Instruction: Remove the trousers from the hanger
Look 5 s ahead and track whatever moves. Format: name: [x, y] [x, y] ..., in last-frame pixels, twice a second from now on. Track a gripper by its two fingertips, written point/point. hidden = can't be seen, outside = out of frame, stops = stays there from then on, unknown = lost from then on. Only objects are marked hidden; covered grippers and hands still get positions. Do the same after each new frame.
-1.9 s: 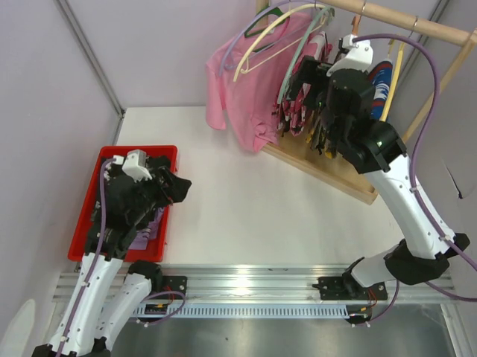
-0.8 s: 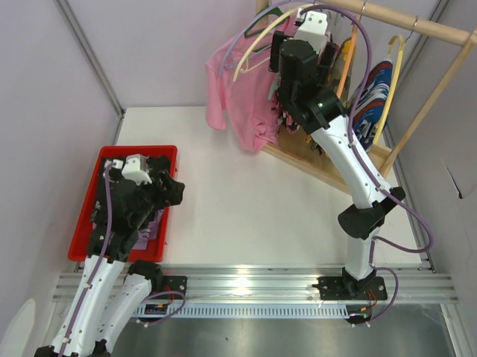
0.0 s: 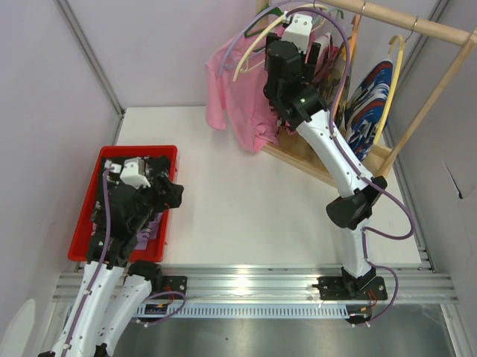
pink camouflage trousers: [304, 86] [301, 85] [300, 84] [299, 83] [295, 81] [294, 78] [302, 85] [310, 93] [302, 109] [295, 136] [288, 162]
mint green hanger: [303, 52] [303, 52] [303, 52] [300, 51] [295, 47] [295, 45] [306, 50] [322, 59] [318, 74] [306, 108] [301, 135]
robot's left gripper: [156, 191]/[181, 187] [157, 191]/[181, 187] [157, 191]/[181, 187] [157, 191]/[181, 187] [156, 191]/[181, 187] [156, 192]/[181, 187] [157, 192]/[181, 187] [157, 192]/[181, 187] [157, 192]/[181, 187] [172, 188]/[195, 190] [193, 174]/[212, 176]
robot's right gripper: [283, 53]/[309, 59] [290, 57]/[307, 60] [296, 59]/[300, 60] [299, 59]/[302, 60] [294, 53]/[298, 53] [293, 47]/[297, 47] [304, 54]/[308, 54] [319, 60]/[323, 61] [317, 72]/[321, 72] [307, 112]/[311, 112] [310, 141]/[313, 141]

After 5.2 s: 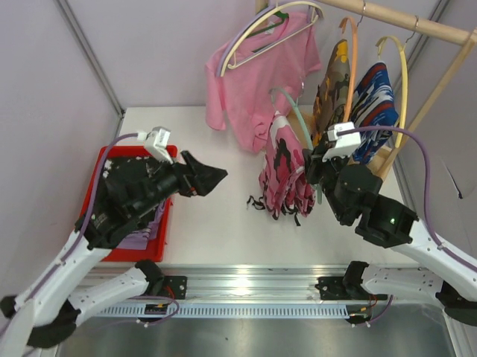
pink camouflage trousers: [285, 170] [287, 164] [290, 148] [288, 150] [291, 150] [290, 149] [288, 150] [286, 153] [282, 160] [278, 167] [277, 165]
mint green hanger: [300, 141] [298, 140] [302, 125] [301, 126] [302, 126] [302, 125] [302, 126] [302, 129] [299, 137] [295, 145] [297, 143]
robot's left gripper: [207, 170]/[226, 171] [246, 162]/[272, 158] [262, 165]/[291, 179] [270, 160]/[298, 174] [271, 150]/[295, 158] [277, 153]/[295, 158] [288, 149]/[290, 149] [284, 146]/[286, 147] [279, 147]/[281, 147] [279, 150]/[281, 151] [277, 151]/[279, 151]
robot's right gripper: [306, 148]/[309, 147] [301, 151]/[305, 150] [303, 131]/[307, 131] [303, 132]/[306, 132] [304, 131]/[308, 132] [304, 131]/[307, 132] [303, 129]/[307, 130] [307, 133]/[310, 134] [303, 143]/[306, 144] [303, 157]/[306, 158] [304, 171]/[306, 172]

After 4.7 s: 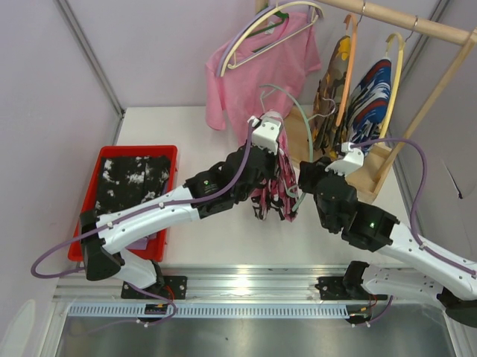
pink camouflage trousers: [274, 168] [280, 162] [273, 155] [251, 170] [245, 174] [239, 171] [227, 163] [196, 150] [163, 158] [130, 166] [125, 169]
mint green hanger: [292, 144] [302, 143] [287, 128] [265, 139] [255, 144] [248, 143] [239, 143] [246, 161] [249, 164] [250, 164] [261, 163]
robot's left gripper: [277, 150]/[279, 151] [284, 154]/[285, 155] [273, 160]/[275, 161] [257, 163]/[259, 164] [252, 161]/[253, 162] [255, 166]/[256, 167] [239, 154]/[241, 155] [190, 139]/[192, 139] [143, 130]/[145, 131] [122, 139]/[125, 139] [110, 142]/[112, 142]
robot's right gripper: [303, 162]/[306, 163] [309, 178]/[311, 179] [304, 165]/[306, 166] [283, 160]/[286, 160] [265, 152]/[268, 151] [284, 163]/[287, 163] [261, 156]/[264, 156] [269, 179]/[272, 178] [275, 182]/[278, 182] [274, 180]/[276, 179] [283, 179]/[286, 179]

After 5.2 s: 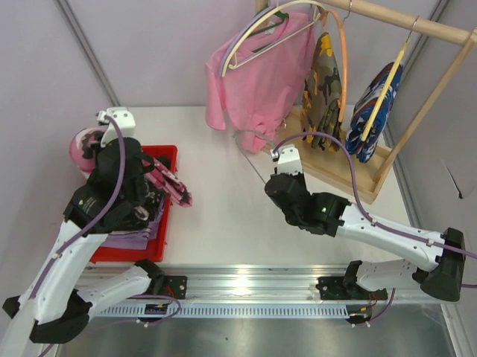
pink camouflage trousers: [125, 170] [81, 195] [71, 202] [68, 204] [75, 193] [70, 191] [67, 195] [74, 196] [94, 194] [115, 189] [126, 186]
mint green hanger: [266, 162] [270, 163] [270, 164] [273, 162] [276, 159] stops
robot's left gripper: [94, 149]/[97, 149] [56, 170]/[59, 169] [48, 181]/[50, 180] [37, 185]/[39, 184] [50, 167]/[53, 167] [34, 166]/[36, 166] [31, 168]/[33, 168] [39, 169]/[41, 169] [62, 176]/[64, 176] [86, 162]/[87, 163] [109, 151]/[110, 152]
robot's right gripper: [287, 177]/[290, 176] [292, 173]/[295, 172] [293, 173]/[295, 172] [295, 170]/[298, 170] [298, 168]/[301, 168] [297, 167]/[300, 167] [297, 167]/[300, 167] [295, 168]/[298, 167] [296, 167]/[299, 167] stops

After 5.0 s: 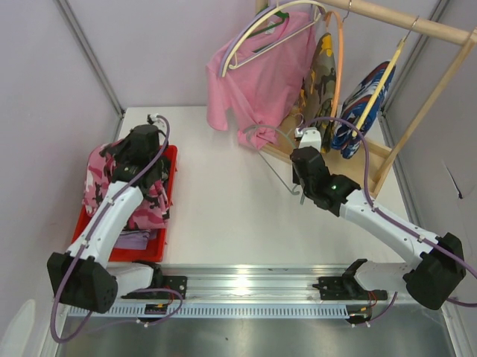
pink camouflage trousers: [126, 186] [132, 187] [135, 189] [140, 192] [142, 192] [138, 191] [136, 191] [139, 192] [143, 194] [146, 194] [148, 195]
robot's left gripper: [110, 150]/[111, 151] [131, 152]/[133, 153] [145, 160]/[147, 161] [158, 178]/[160, 179] [147, 181]/[171, 182] [139, 203]/[167, 205] [137, 201]/[159, 204] [151, 201]/[151, 201] [160, 196]/[160, 196] [163, 185]/[192, 186] [134, 181]/[154, 166]

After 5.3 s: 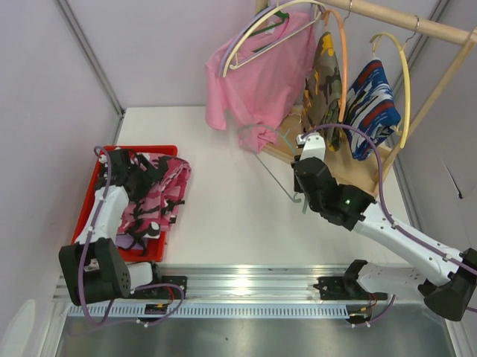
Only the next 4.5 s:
pink camouflage trousers: [150, 195] [149, 195] [145, 194] [142, 193] [143, 193] [140, 193] stops
mint green hanger: [277, 161] [271, 156] [269, 154] [268, 152] [272, 150] [258, 158] [243, 164] [245, 164] [250, 165] [255, 154]
robot's left gripper: [146, 194]/[162, 178] [134, 171]/[153, 154] [211, 155]/[228, 146] [272, 146]/[288, 135] [297, 134]/[298, 133] [286, 152]/[287, 152] [260, 183]/[261, 183] [262, 185]/[262, 185] [265, 183]/[265, 183] [266, 180]/[266, 181]
robot's right gripper: [299, 170]/[301, 170] [293, 167]/[296, 167] [296, 165]/[299, 164] [294, 167]/[297, 166] [298, 170]/[300, 169] [293, 173]/[313, 162] [290, 158]/[306, 154] [256, 159]/[267, 153] [243, 155]/[251, 150] [245, 152]/[245, 152]

